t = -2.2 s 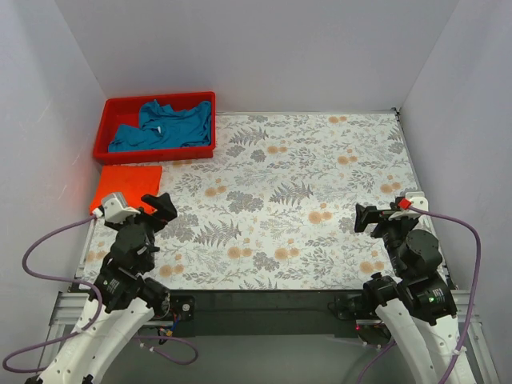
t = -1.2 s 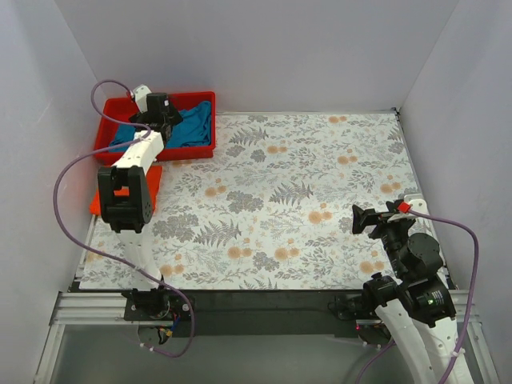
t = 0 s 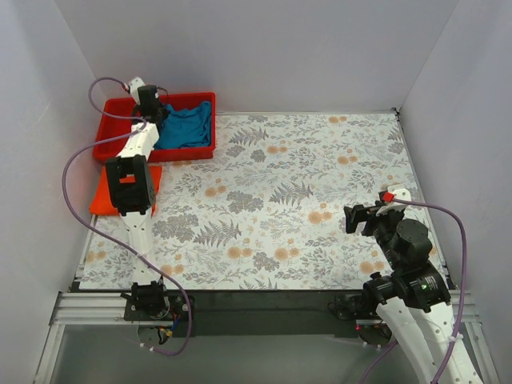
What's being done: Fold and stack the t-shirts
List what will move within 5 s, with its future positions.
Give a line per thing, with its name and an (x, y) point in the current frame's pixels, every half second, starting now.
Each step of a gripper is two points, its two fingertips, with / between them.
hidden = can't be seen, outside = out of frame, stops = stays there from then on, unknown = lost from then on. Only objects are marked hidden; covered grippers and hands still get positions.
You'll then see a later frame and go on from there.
teal t-shirt: (181, 126) (252, 65) (288, 169) (293, 200) (293, 200) (294, 198) (302, 179) (305, 169) (304, 168) (303, 167) (294, 166)
robot's left gripper: (161, 111)/(163, 110) (241, 22)/(244, 21) (200, 136)/(223, 133) (182, 192)/(204, 189) (180, 193)/(202, 189) (180, 193)/(202, 190) (188, 195)/(210, 192) (259, 216)/(280, 215) (300, 217)/(320, 215) (306, 209)/(308, 209) (227, 110)/(229, 110)
robot's right gripper: (345, 206)/(374, 201) (349, 206)/(378, 200) (346, 198)/(375, 190) (317, 211)/(336, 209) (320, 228)/(330, 228) (315, 224)/(315, 224) (313, 121)/(313, 121) (330, 111)/(330, 111) (334, 118)/(334, 118) (340, 118)/(340, 118) (387, 102)/(387, 102)

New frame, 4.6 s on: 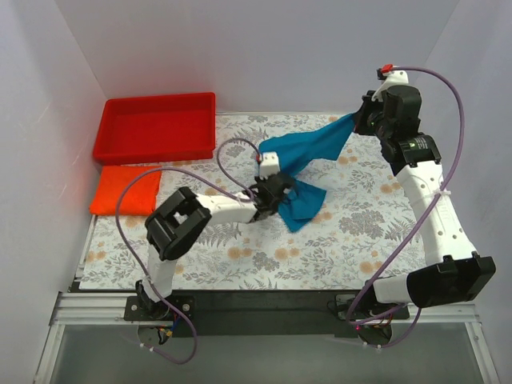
teal t-shirt: (302, 166) (292, 166) (284, 175) (278, 191) (269, 199) (262, 195) (264, 194) (264, 195) (276, 192) (279, 192) (280, 194)
robot's left gripper: (271, 186)/(273, 186) (221, 107)/(223, 107) (207, 193)/(214, 195) (228, 195)/(232, 197) (211, 138)/(221, 141) (230, 151)/(245, 158) (213, 193)/(229, 197) (208, 198)/(224, 200) (222, 191)/(239, 192) (238, 187)/(254, 190) (221, 170)/(223, 170)
robot's right gripper: (355, 116)/(355, 116) (394, 107)/(394, 107) (371, 188)/(371, 188) (366, 196)/(366, 196) (348, 197)/(366, 202) (327, 205)/(344, 207) (309, 211)/(323, 212) (302, 199)/(304, 199) (329, 187)/(329, 187) (329, 189)/(329, 189) (355, 185)/(355, 185)

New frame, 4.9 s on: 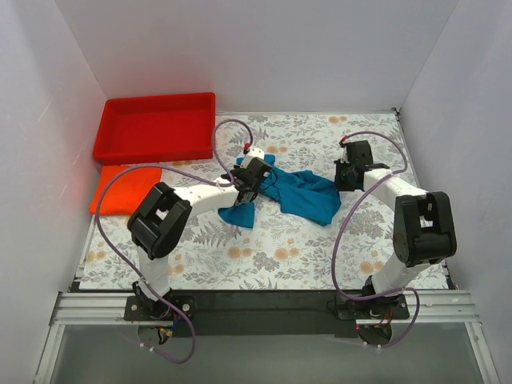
teal t-shirt: (281, 193) (279, 197) (278, 199) (278, 199) (278, 199) (278, 199) (278, 199) (278, 199) (275, 198) stops
robot's left gripper: (237, 185)/(239, 185) (184, 168)/(198, 167) (191, 212)/(210, 207) (208, 229)/(221, 223) (213, 217)/(215, 216) (182, 220)/(192, 218) (208, 221)/(220, 216) (209, 212)/(211, 211) (175, 209)/(189, 206) (172, 225)/(186, 217) (179, 229)/(189, 221)
robot's right gripper: (338, 187)/(338, 187) (369, 174)/(369, 174) (344, 183)/(352, 184) (304, 208)/(310, 207) (301, 212)/(308, 211) (301, 213)/(307, 212) (301, 217)/(307, 215) stops

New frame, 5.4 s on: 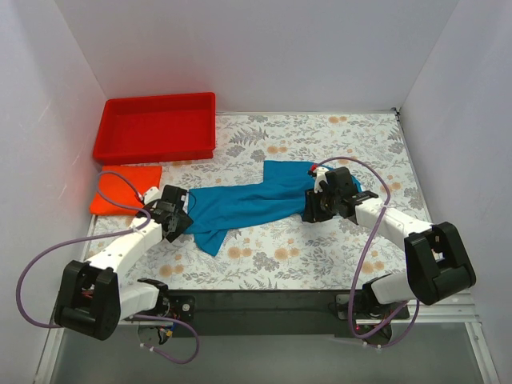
robot's left gripper: (176, 233)/(186, 225) (178, 236)/(187, 228) (180, 233)/(188, 226) (183, 229)/(185, 228) (175, 227)/(176, 225) (177, 220)/(179, 219) (177, 217)/(179, 216) (175, 213)/(177, 212) (171, 207)/(173, 206) stops
robot's right gripper: (302, 218)/(308, 217) (303, 221)/(309, 219) (303, 221)/(308, 219) (302, 221)/(307, 219) (326, 207)/(334, 207) (341, 214)/(353, 218) (332, 207)/(340, 211) (343, 186)/(343, 186) (351, 189)/(359, 192) (338, 208)/(346, 210) (343, 220)/(352, 223)

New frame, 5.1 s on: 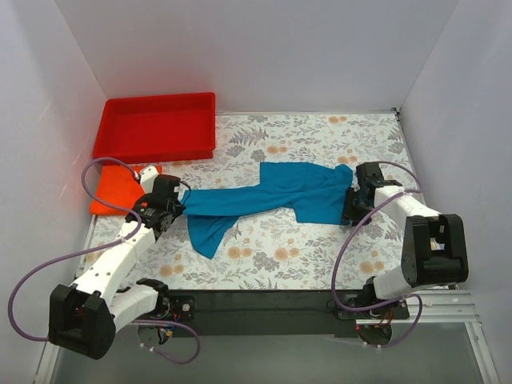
teal t-shirt: (270, 200) (270, 200) (270, 200) (270, 200) (267, 195) (261, 152) (280, 147) (288, 190) (283, 227) stops
robot's left gripper: (172, 208)/(174, 207) (173, 208)/(175, 207) (174, 209)/(175, 207) (174, 209)/(175, 207) (180, 197)/(182, 196) (171, 78)/(174, 77) (90, 94)/(93, 92) (136, 92)/(138, 91) (197, 161)/(199, 160) (200, 153)/(202, 152) (199, 148)/(200, 148)
robot's right gripper: (343, 222)/(352, 224) (342, 219)/(351, 222) (342, 216)/(348, 218) (343, 218)/(345, 219) (345, 202)/(345, 202) (410, 73)/(410, 73) (474, 104)/(474, 104) (473, 90)/(473, 90) (379, 152)/(379, 152) (369, 158)/(369, 158) (381, 160)/(381, 160)

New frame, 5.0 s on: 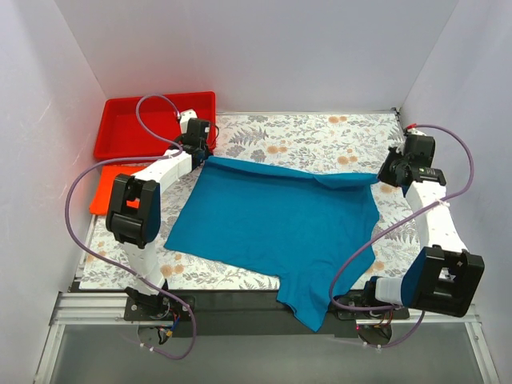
robot's left gripper: (198, 154)/(199, 153) (196, 163)/(198, 163) (194, 168)/(196, 167) (195, 179)/(196, 178) (189, 185)/(196, 183) (183, 176)/(202, 169) (187, 188)/(207, 182) stops
robot's right gripper: (380, 175)/(380, 175) (378, 196)/(378, 196) (371, 219)/(371, 219) (365, 235)/(365, 235) (364, 229)/(375, 235) (350, 222)/(356, 224) (319, 231)/(325, 230) (317, 229)/(322, 227) (321, 225)/(321, 225) (317, 222)/(322, 220) (308, 226)/(313, 224)

